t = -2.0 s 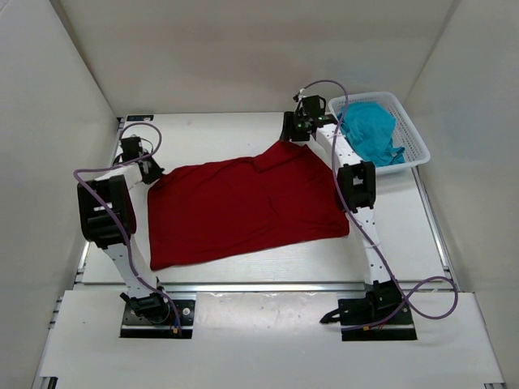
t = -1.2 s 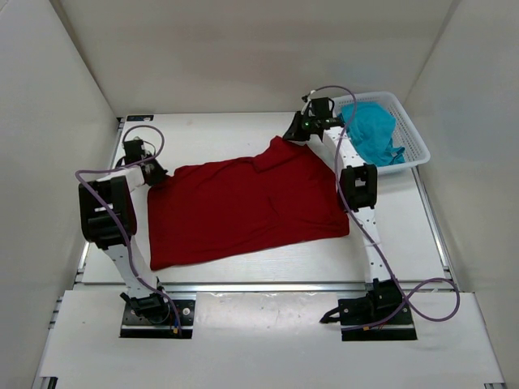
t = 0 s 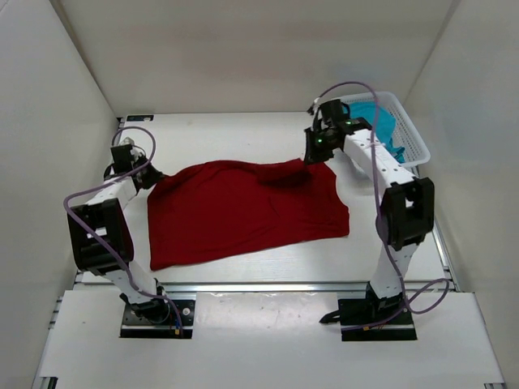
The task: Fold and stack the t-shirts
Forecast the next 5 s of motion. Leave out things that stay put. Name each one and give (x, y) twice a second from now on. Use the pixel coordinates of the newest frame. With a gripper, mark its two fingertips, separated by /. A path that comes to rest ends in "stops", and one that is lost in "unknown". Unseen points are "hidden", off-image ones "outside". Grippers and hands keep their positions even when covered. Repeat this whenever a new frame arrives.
red t-shirt: (245, 209) (245, 215) (246, 219) stops
robot's left gripper: (162, 176)/(162, 175) (150, 183)/(150, 183) (147, 192)/(147, 192) (147, 220)/(158, 209) (187, 209)/(194, 205) (201, 223)/(208, 220) (204, 225)/(210, 223) (205, 222)/(211, 219) (205, 218)/(211, 216) (205, 215)/(212, 212) (204, 210)/(210, 207)
robot's right gripper: (305, 163)/(305, 163) (330, 181)/(330, 181) (331, 196)/(331, 196) (334, 216)/(339, 217) (288, 218)/(289, 217) (285, 219)/(289, 217) (289, 217)/(289, 217) (286, 217)/(286, 217) (280, 233)/(280, 233) (290, 215)/(292, 214) (321, 225)/(321, 225)

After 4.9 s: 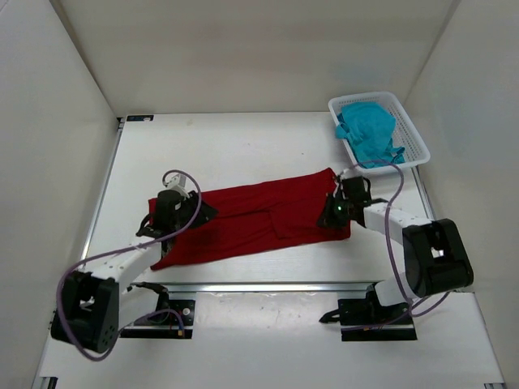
red t-shirt: (247, 220) (251, 221) (233, 203) (225, 194) (226, 194) (229, 194) (248, 199) (256, 201) (257, 196) stops
robot's left gripper: (210, 213)/(216, 210) (194, 217)/(198, 213) (202, 192)/(209, 189) (206, 207)/(213, 205) (200, 207)/(208, 204) (205, 213)/(212, 211) (209, 218)/(216, 216) (205, 234)/(213, 232) (207, 243)/(213, 242) (193, 237)/(215, 232) (202, 244)/(204, 244)
robot's right gripper: (316, 223)/(316, 223) (308, 208)/(312, 208) (285, 187)/(285, 187) (257, 141)/(262, 141) (248, 189)/(250, 188) (237, 215)/(244, 215) (279, 210)/(283, 210) (297, 169)/(310, 173) (285, 158)/(290, 159) (297, 177)/(300, 177) (280, 241)/(287, 239)

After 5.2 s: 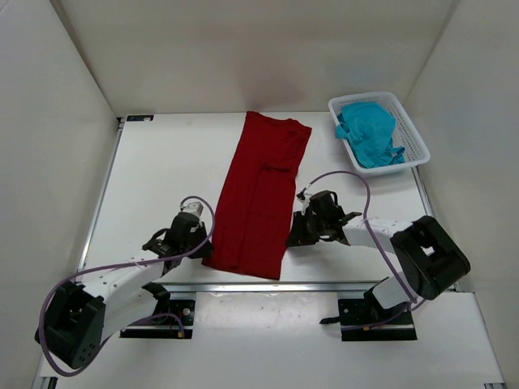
red t-shirt: (258, 195) (266, 197) (266, 199) (267, 200) (267, 182) (268, 172) (269, 170) (269, 170) (268, 172) stops
robot's left gripper: (212, 248)/(213, 248) (219, 253)/(231, 252) (220, 261)/(232, 262) (228, 275)/(228, 275) (234, 206)/(234, 206) (231, 177)/(231, 177) (228, 173)/(239, 169) (244, 200)/(251, 198) (237, 211)/(244, 209) (231, 212)/(239, 209) (215, 221)/(228, 217)
robot's right gripper: (286, 243)/(287, 243) (298, 232)/(306, 233) (302, 268)/(306, 268) (302, 280)/(302, 280) (305, 196)/(305, 196) (306, 175)/(306, 175) (302, 170)/(308, 171) (270, 182)/(270, 182) (267, 183)/(267, 183) (284, 170)/(284, 170) (298, 214)/(298, 214)

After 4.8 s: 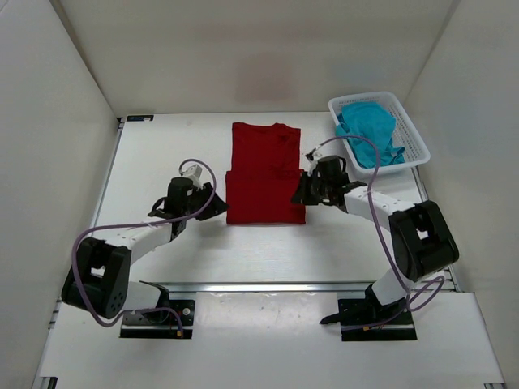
red t-shirt: (266, 174) (266, 174) (266, 176) (268, 191) (268, 188) (270, 182) (270, 180) (276, 179) (251, 171) (157, 161) (131, 145)
robot's left gripper: (218, 209)/(229, 206) (219, 222)/(233, 219) (228, 223)/(232, 222) (229, 235)/(230, 234) (227, 196)/(227, 196) (236, 157)/(236, 157) (221, 158)/(237, 151) (243, 178)/(249, 177) (228, 157)/(229, 157) (147, 175)/(147, 174) (130, 154)/(130, 151)
robot's right gripper: (291, 200)/(291, 200) (298, 212)/(306, 213) (301, 220)/(303, 221) (301, 240)/(301, 240) (302, 205)/(302, 205) (309, 163)/(309, 163) (302, 159)/(311, 161) (292, 209)/(302, 210) (291, 211)/(300, 211) (281, 224)/(289, 222) (282, 225)/(289, 224)

